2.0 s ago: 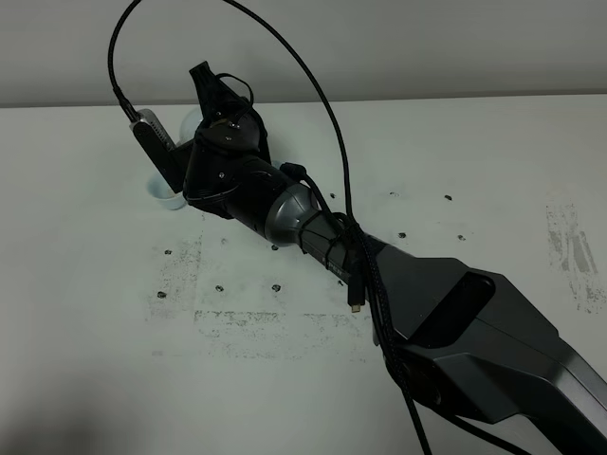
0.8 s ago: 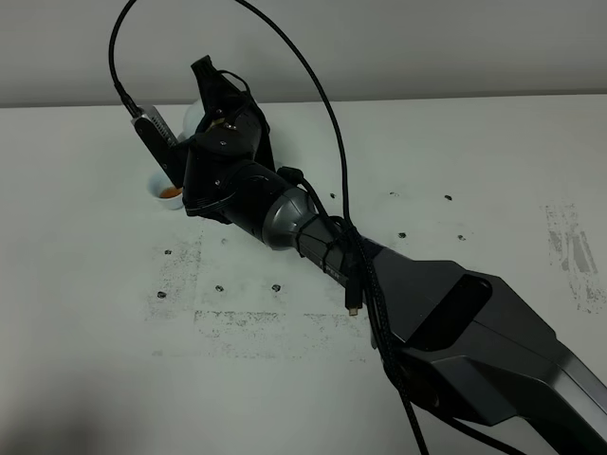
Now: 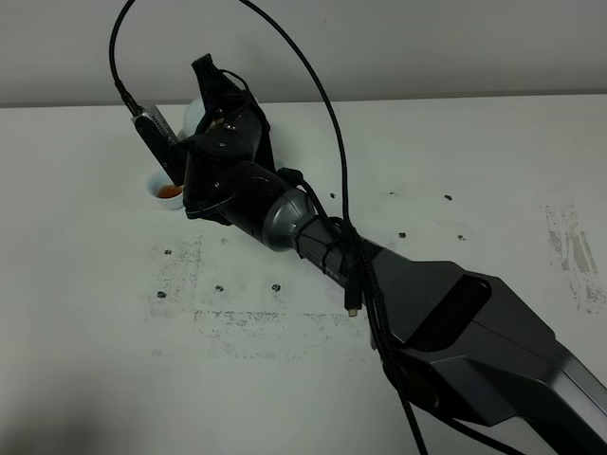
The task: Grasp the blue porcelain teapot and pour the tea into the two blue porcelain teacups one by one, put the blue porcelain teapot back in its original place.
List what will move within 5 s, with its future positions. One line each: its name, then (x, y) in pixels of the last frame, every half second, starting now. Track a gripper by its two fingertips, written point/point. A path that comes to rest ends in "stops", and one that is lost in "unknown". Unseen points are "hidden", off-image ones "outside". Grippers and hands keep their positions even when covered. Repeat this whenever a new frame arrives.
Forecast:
black robot gripper: (239, 113)/(234, 102) (240, 118)/(235, 107) (240, 118)/(235, 107) (240, 117)/(235, 107) (236, 117)/(230, 106) (229, 117)/(222, 108) (231, 117)/(225, 107) (236, 123)/(231, 113) (241, 128)/(237, 118) (254, 136)/(255, 126) (253, 155)/(258, 146)

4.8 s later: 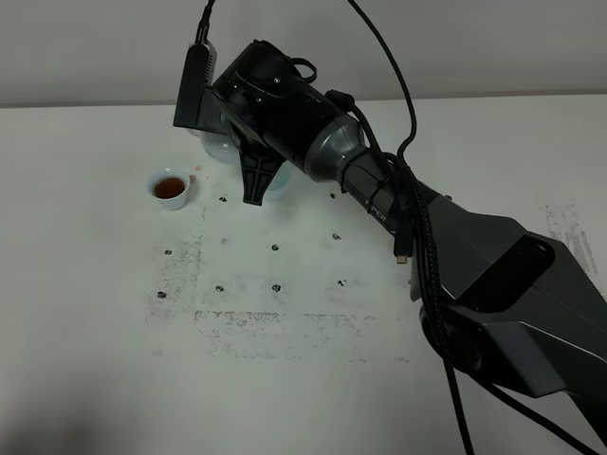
pale blue porcelain teapot: (226, 133) (191, 129) (204, 160) (223, 219) (249, 184) (313, 103) (320, 115) (317, 125) (316, 142) (313, 138) (323, 121)
black robot gripper: (264, 153)/(267, 143) (229, 159)/(236, 151) (247, 197)/(258, 192) (260, 250)/(270, 242) (290, 213)/(299, 206) (355, 129)/(361, 121) (361, 132)/(363, 121) (359, 137)/(360, 127) (358, 148)/(358, 138) (356, 140)/(356, 130) (366, 120)/(365, 110)

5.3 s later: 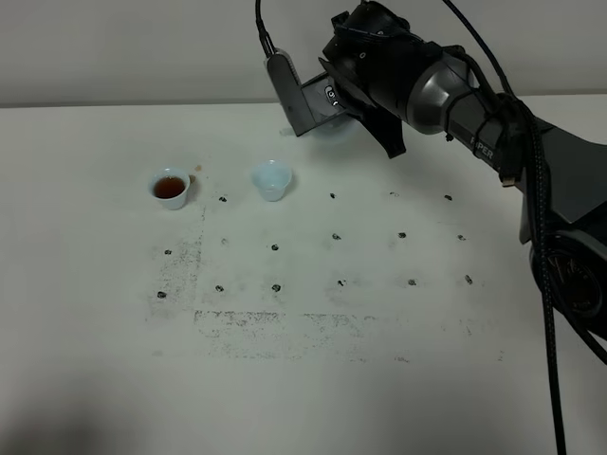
pale blue porcelain teapot: (333, 113) (324, 109) (314, 111) (324, 121) (318, 129) (323, 125) (327, 128) (324, 127) stops
black robot gripper: (377, 110)/(375, 100) (364, 102)/(362, 92) (352, 104)/(349, 94) (358, 111)/(355, 101) (351, 117)/(347, 107) (354, 109)/(350, 99) (357, 111)/(352, 100) (354, 110)/(349, 100) stops

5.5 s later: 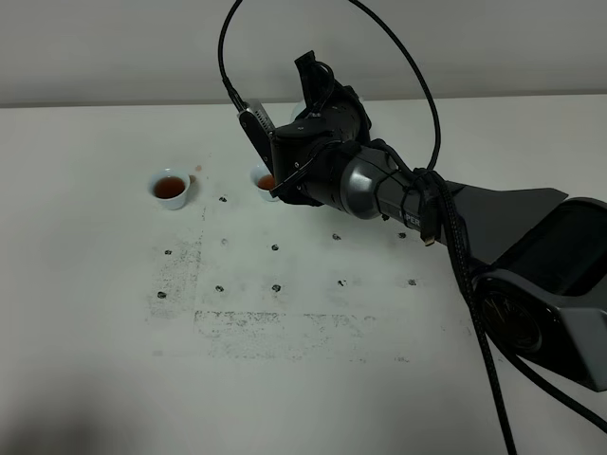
pale blue porcelain teapot: (322, 123) (322, 123) (322, 123) (322, 124) (322, 126) (322, 125) (321, 124) (324, 168) (320, 209) (324, 194) (330, 156)
black robot gripper: (352, 105)/(346, 96) (352, 105)/(346, 96) (352, 105)/(346, 96) (352, 106)/(347, 97) (353, 109)/(347, 99) (355, 112)/(351, 103) (364, 127)/(363, 116) (371, 184)/(373, 174) (366, 221)/(368, 211) (368, 212)/(374, 203) (371, 188)/(383, 180)

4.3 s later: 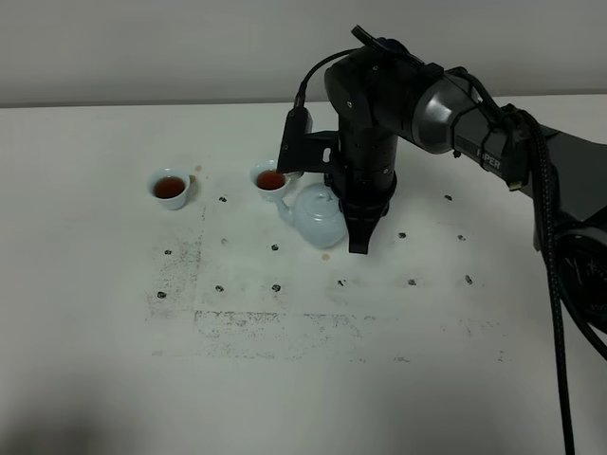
pale blue porcelain teapot: (322, 215) (328, 159) (335, 151) (371, 151) (398, 176) (411, 213) (423, 247) (423, 252) (423, 257) stops
black robot gripper: (365, 227)/(367, 217) (373, 187)/(385, 179) (369, 190)/(380, 181) (396, 200)/(409, 190) (417, 228)/(432, 219) (425, 264)/(440, 257) (432, 298)/(448, 292) (433, 302)/(449, 297) (434, 306)/(449, 302) (422, 313)/(462, 304) (429, 295)/(484, 283)

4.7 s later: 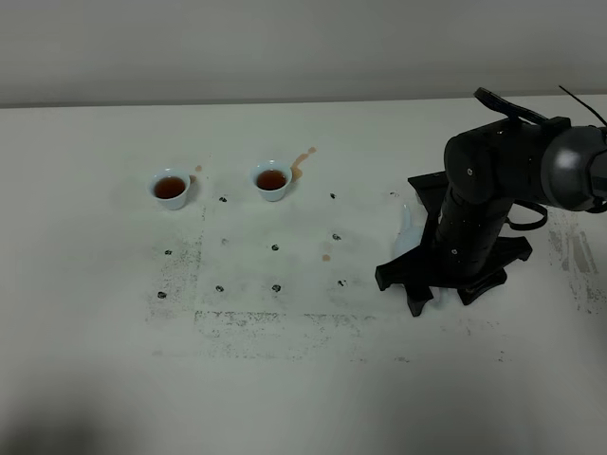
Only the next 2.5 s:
black robot gripper: (416, 316)/(467, 304) (437, 283)/(493, 271) outside outside outside outside

